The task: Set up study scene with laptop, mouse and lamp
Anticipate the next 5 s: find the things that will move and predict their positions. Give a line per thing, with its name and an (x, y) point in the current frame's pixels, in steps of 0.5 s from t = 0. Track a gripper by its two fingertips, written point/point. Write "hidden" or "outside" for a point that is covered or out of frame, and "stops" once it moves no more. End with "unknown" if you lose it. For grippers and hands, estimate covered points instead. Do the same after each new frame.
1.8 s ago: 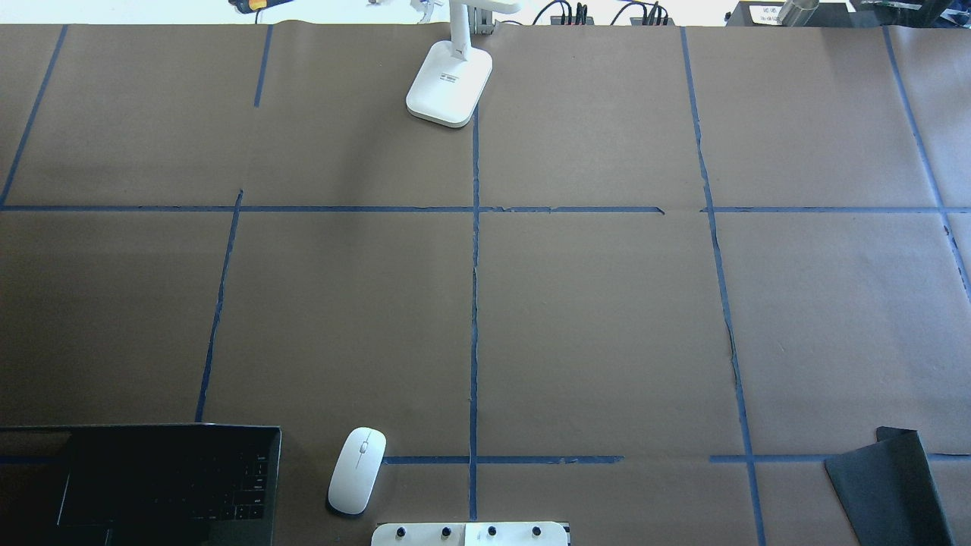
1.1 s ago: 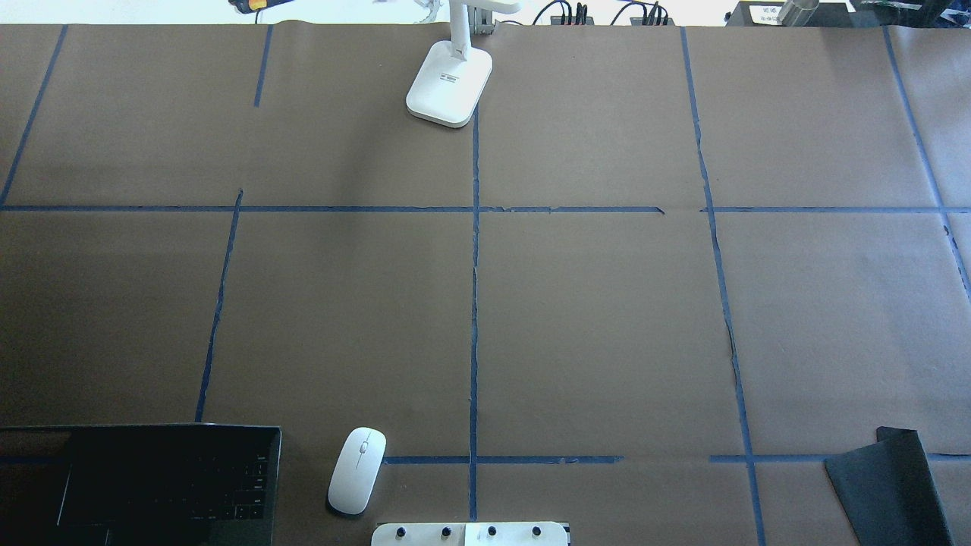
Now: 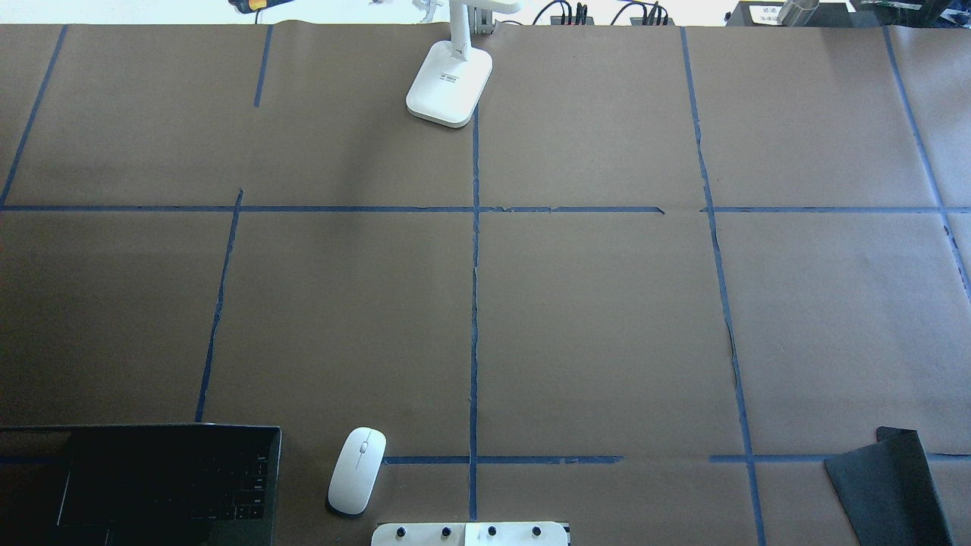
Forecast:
grey laptop: (164, 494) (164, 494) (164, 494) (164, 494) (164, 494) (164, 494) (164, 494) (164, 494) (164, 495) (164, 498) (161, 459)
robot's left gripper: outside outside outside outside outside outside/(45, 348) (12, 441)/(79, 371) (48, 466)/(98, 389) (74, 479)/(111, 411) (78, 462)/(96, 429) (68, 389)/(69, 384)

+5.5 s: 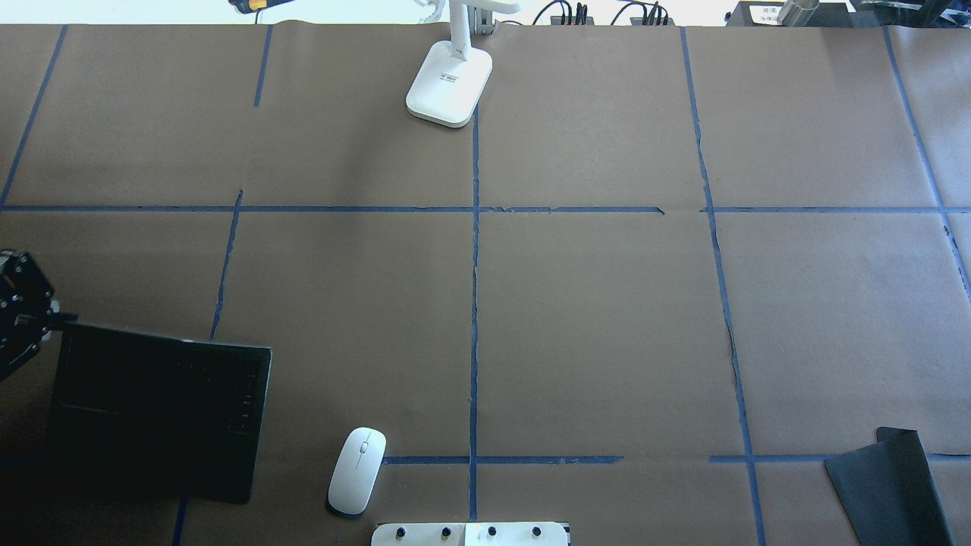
grey laptop: (158, 413) (229, 338) (304, 276) (394, 256) (455, 244) (467, 239) (463, 232) (464, 226) stops
robot's left gripper: (71, 325)/(73, 320) (159, 254)/(160, 250) (265, 180)/(266, 176) (378, 172)/(378, 169) (456, 161)/(456, 158) (461, 157)/(460, 153) (459, 149)/(459, 145) (466, 153)/(471, 130) (456, 161)/(467, 123) (417, 200)/(431, 157) (396, 287)/(426, 226)

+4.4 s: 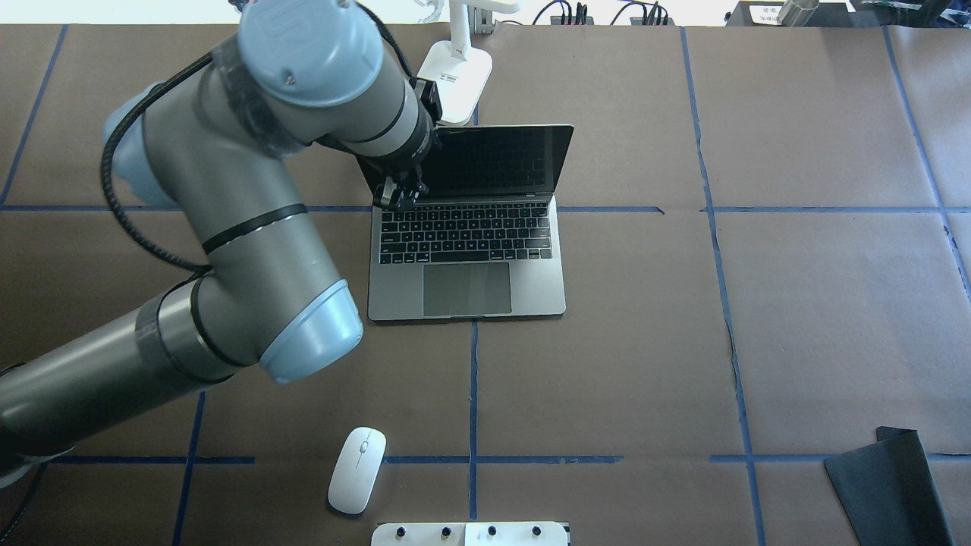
black mouse pad: (889, 494) (889, 494) (889, 494) (889, 494) (889, 494) (889, 494) (889, 494) (889, 494) (889, 495) (860, 468) (792, 397)
robot's left gripper: (422, 191)/(435, 149) (402, 270)/(427, 213) (352, 352)/(401, 300) (340, 410)/(397, 370) (309, 428)/(373, 405) (284, 438)/(350, 425) (290, 454)/(356, 440) stops
robot's right gripper: outside outside (958, 341)/outside (949, 401)/outside (922, 433)/outside (895, 454)/(951, 453) (883, 464)/(934, 464) (894, 465)/(928, 466) (912, 467)/(913, 467) (897, 447)/(898, 447) (817, 361)/(817, 361)

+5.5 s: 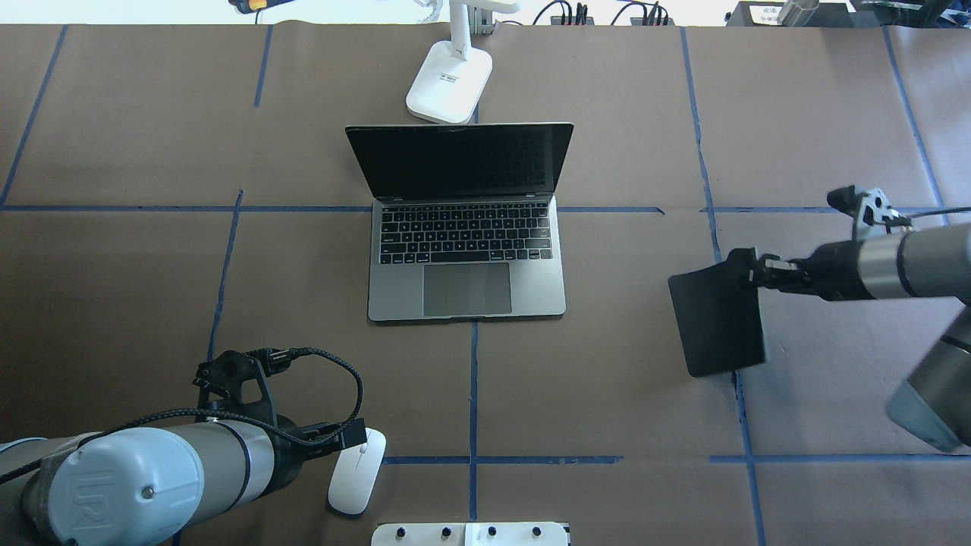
black mouse pad: (718, 315) (660, 261) (633, 239) stops
robot's left gripper: (290, 445)/(355, 431) (284, 441)/(350, 435) (278, 440)/(344, 441) (279, 442)/(341, 460) (311, 448)/(368, 473) (327, 452)/(383, 478) (328, 454)/(383, 480) (328, 455)/(383, 481) (330, 461)/(382, 487) (335, 468)/(379, 489) (338, 469)/(377, 488)
robot's right gripper: (744, 281)/(745, 281) (676, 218)/(677, 218) (654, 201)/(655, 202) (653, 186)/(675, 197) (699, 151)/(738, 174) (714, 151)/(754, 174) stops

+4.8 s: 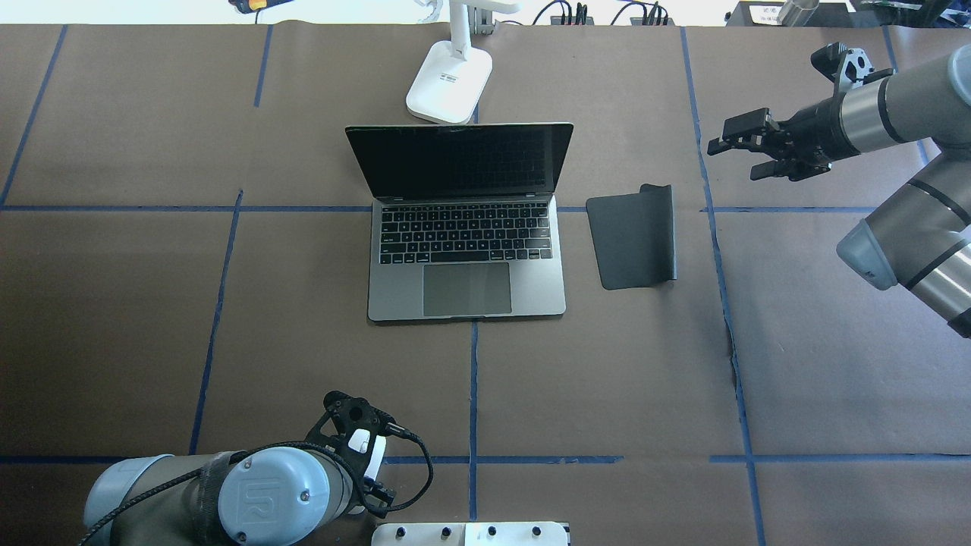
white computer mouse: (357, 470) (366, 465) (404, 439) (465, 394) (505, 364) (569, 314) (633, 264) hidden hidden hidden hidden
robot's left gripper: (337, 469)/(378, 489) (342, 468)/(378, 485) (377, 443)/(416, 458) (447, 392)/(489, 402) (532, 330)/(573, 336) (603, 282)/(643, 286) (620, 261)/(658, 263) (624, 246)/(661, 246) (621, 245)/(658, 246) (620, 246)/(659, 247) (619, 244)/(673, 244)
robot's right gripper: (714, 151)/(753, 173) (717, 154)/(757, 177) (747, 155)/(786, 178) (799, 162)/(838, 183) (827, 173)/(867, 193) (836, 180)/(876, 199) stops

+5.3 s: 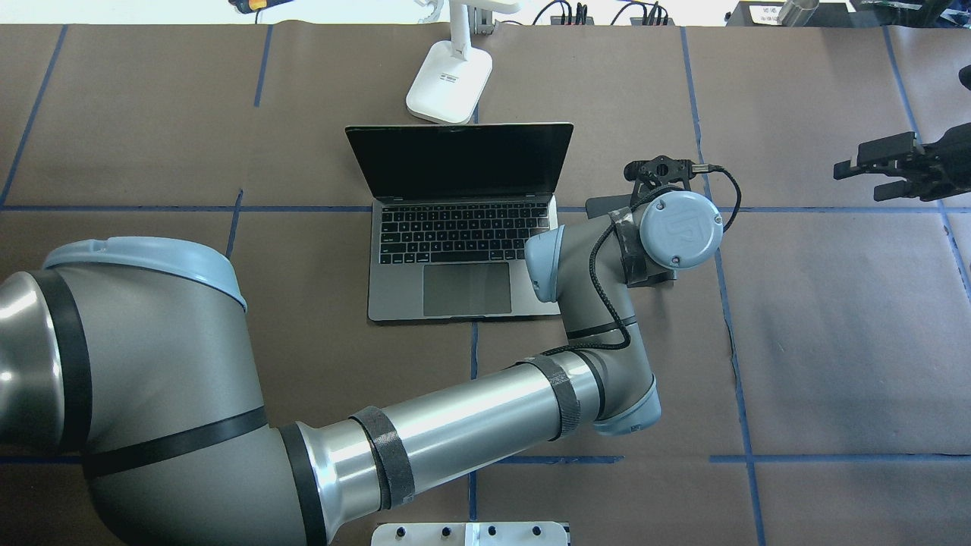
robot's left gripper: (626, 243)/(684, 242) (600, 263)/(660, 262) (541, 281)/(602, 280) (425, 272)/(484, 275) (271, 229)/(327, 236) (66, 180)/(123, 205) outside outside outside outside outside
robot's right gripper: (838, 173)/(877, 193) (840, 172)/(879, 192) (848, 166)/(887, 187) (874, 149)/(913, 171) (925, 136)/(969, 148) outside outside outside outside outside outside

